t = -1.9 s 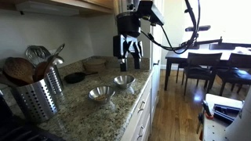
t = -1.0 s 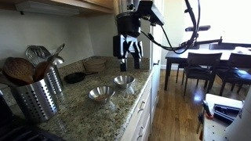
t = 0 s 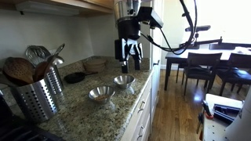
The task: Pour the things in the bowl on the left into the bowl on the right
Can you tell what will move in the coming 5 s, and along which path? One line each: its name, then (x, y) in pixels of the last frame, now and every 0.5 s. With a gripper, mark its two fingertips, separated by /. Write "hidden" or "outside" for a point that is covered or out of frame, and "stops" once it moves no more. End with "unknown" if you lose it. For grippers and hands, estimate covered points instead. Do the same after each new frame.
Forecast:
gripper: (137, 70)/(126, 73) (132, 75)/(122, 81) (126, 80)/(116, 87) (116, 84)/(106, 93) (106, 88)/(96, 99) (101, 93)/(91, 103) (99, 93)/(89, 104) (98, 93)/(88, 104) (100, 95)/(90, 105) stops

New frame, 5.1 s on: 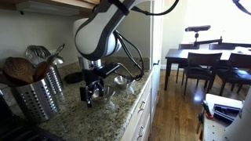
steel bowl: (101, 95) (101, 95) (100, 95) (99, 95) (94, 94) (94, 94) (95, 94) (99, 95) (104, 96) (108, 94) (111, 92)
gripper: (100, 96)/(91, 106) (99, 94)/(89, 103) (96, 97)/(86, 106) (93, 101)/(88, 106) (88, 100)/(87, 101) (88, 100)/(87, 101) (89, 99)/(88, 101) (92, 100)/(90, 100) (96, 100)/(95, 101) (100, 99)/(99, 100) (102, 97)/(101, 98)

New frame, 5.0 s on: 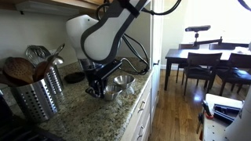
steel bowl: (111, 92) (112, 91) (111, 90) (110, 90) (109, 89) (109, 88) (110, 85) (111, 83) (112, 82) stops
gripper: (102, 97)/(101, 98) (104, 95)/(103, 96) (103, 93)/(103, 94) (102, 93)/(101, 94) (101, 93)/(100, 94) (102, 90)/(101, 91) (101, 87)/(101, 88) (103, 84)/(102, 84) (105, 82)/(105, 83) (107, 80)/(106, 81) (106, 81)/(105, 81)

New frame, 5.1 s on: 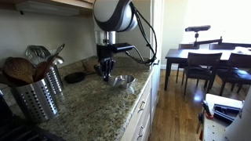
steel bowl: (114, 81) (116, 81) (118, 80) (117, 79) (117, 79) (117, 79) (116, 78) (114, 76) stops
gripper: (107, 80)/(106, 81) (108, 80)/(108, 80) (109, 78)/(108, 78) (110, 76)/(109, 77) (112, 76)/(111, 77) (112, 77)/(112, 78) (111, 76)/(110, 76) (109, 74)/(108, 74) (108, 74)/(107, 75) (106, 76)/(105, 76) (108, 75)/(107, 75)

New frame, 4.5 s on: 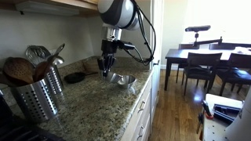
steel bowl: (112, 78) (114, 77) (113, 77) (113, 78) (116, 79) (117, 78) (117, 77) (116, 76) stops
gripper: (106, 76)/(105, 76) (108, 75)/(107, 75) (106, 74)/(105, 75) (107, 77)/(106, 77) (110, 77)/(109, 77) (112, 75)/(111, 75) (112, 74)/(111, 74) stops

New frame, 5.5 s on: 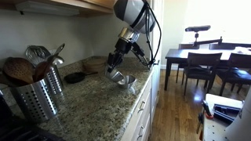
steel bowl: (114, 75) (114, 74) (115, 72) (115, 71) (116, 71) (117, 71) (118, 71) (118, 70) stops
gripper: (110, 72)/(109, 72) (110, 72)/(110, 72) (111, 69)/(111, 69) (112, 69)/(112, 68) (114, 70)/(113, 70) (115, 70)/(115, 70) (116, 69)/(116, 69) stops

